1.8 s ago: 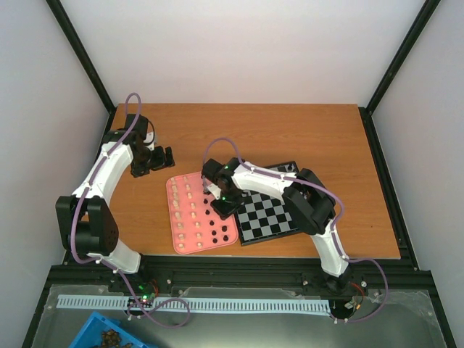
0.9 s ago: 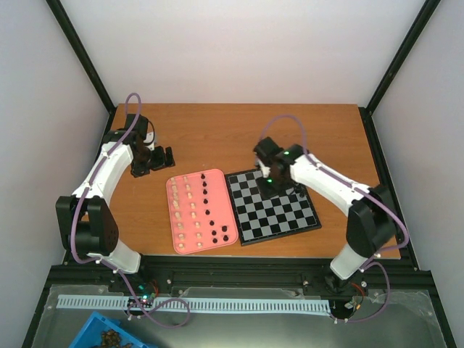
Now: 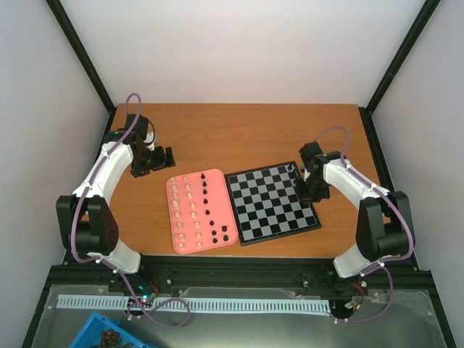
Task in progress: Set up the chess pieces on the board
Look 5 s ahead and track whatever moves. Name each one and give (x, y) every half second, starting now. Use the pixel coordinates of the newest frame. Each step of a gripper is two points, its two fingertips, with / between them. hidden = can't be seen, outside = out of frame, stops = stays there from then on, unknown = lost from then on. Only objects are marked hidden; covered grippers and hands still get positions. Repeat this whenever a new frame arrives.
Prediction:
robot's right gripper: (306, 201)/(308, 201) (305, 202)/(308, 202) (305, 203)/(308, 203) (300, 201)/(312, 202) (249, 183)/(265, 178) (217, 223)/(228, 212) (219, 231)/(230, 222) (222, 232)/(229, 226) (224, 230)/(226, 228) (228, 220)/(229, 219) (294, 210)/(295, 209)

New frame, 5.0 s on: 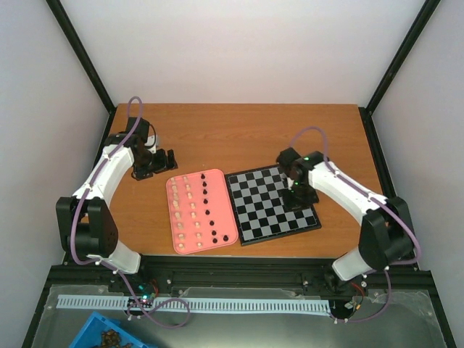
robot's right gripper: (295, 210)/(296, 209) (311, 214)/(312, 214) (308, 211)/(309, 211) (308, 213)/(309, 213) (304, 213)/(312, 213) (296, 195)/(312, 195) (226, 214)/(240, 205) (221, 236)/(231, 227) (222, 239)/(229, 232) (225, 238)/(227, 236) (232, 224)/(234, 223)

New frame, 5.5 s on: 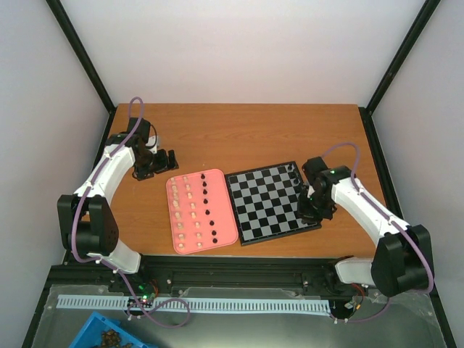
black chess pawn: (202, 176) (202, 176) (202, 176) (202, 176) (202, 176) (202, 176) (202, 176) (202, 176) (202, 176) (202, 176) (189, 177)
robot's right gripper: (304, 220)/(306, 220) (313, 220)/(315, 221) (312, 218)/(314, 219) (311, 219)/(313, 220) (307, 218)/(318, 221) (303, 194)/(318, 197) (224, 165)/(240, 161) (199, 169)/(210, 165) (197, 179)/(205, 176) (198, 179)/(203, 177) (202, 179)/(203, 178)

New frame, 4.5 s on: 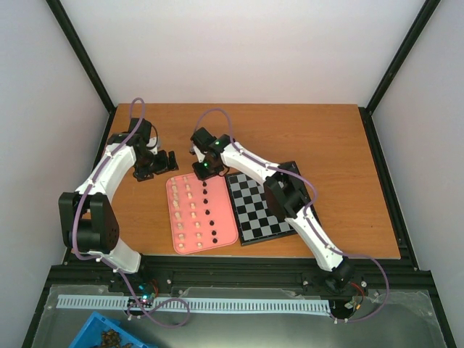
black chess pawn: (202, 176) (188, 177) stops
black chess pawn: (204, 183) (204, 183) (204, 183) (204, 183) (204, 185) (204, 185) (220, 172) hidden (279, 168) stops
robot's right gripper: (198, 179)/(203, 177) (202, 179)/(203, 178) (200, 174)/(206, 171) (198, 183)/(205, 179) (204, 186)/(207, 184) (206, 184)/(207, 183) (231, 169)/(232, 168) (273, 170)/(275, 170) (280, 168)/(282, 168) (283, 169)/(284, 169) (280, 170)/(287, 169)

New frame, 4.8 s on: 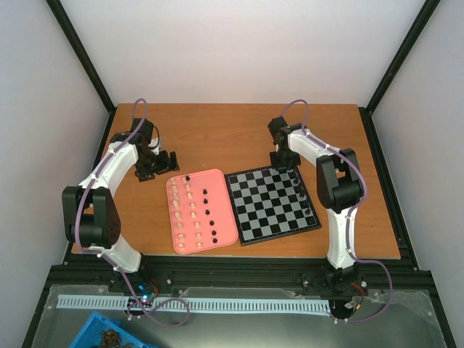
black chess pawn: (204, 191) (204, 191) (204, 191) (204, 191) (204, 191) (204, 191) (207, 188) (215, 182) hidden (282, 175) (283, 178)
robot's right gripper: (281, 170)/(286, 169) (276, 169)/(285, 168) (261, 164)/(270, 161) (202, 192)/(210, 187) (201, 195)/(208, 191) (202, 194)/(208, 191) (205, 191)/(206, 191) (233, 169)/(235, 169) (277, 174)/(278, 174) (285, 176)/(286, 176) (285, 178)/(286, 178)

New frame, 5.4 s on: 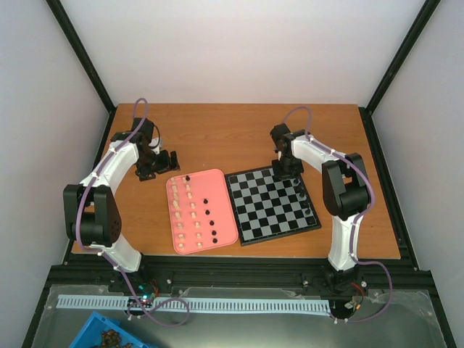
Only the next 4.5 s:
black chess pawn: (205, 201) (205, 201) (205, 201) (205, 201) (206, 200) (207, 199) (215, 191) hidden hidden (287, 185)
robot's right gripper: (283, 179)/(288, 178) (277, 173)/(288, 171) (221, 182)/(231, 177) (202, 201)/(211, 196) (203, 203)/(209, 199) (205, 201)/(207, 200) (219, 188)/(220, 188) (279, 182)/(281, 182) (286, 182)/(288, 181) (288, 182)/(289, 182)

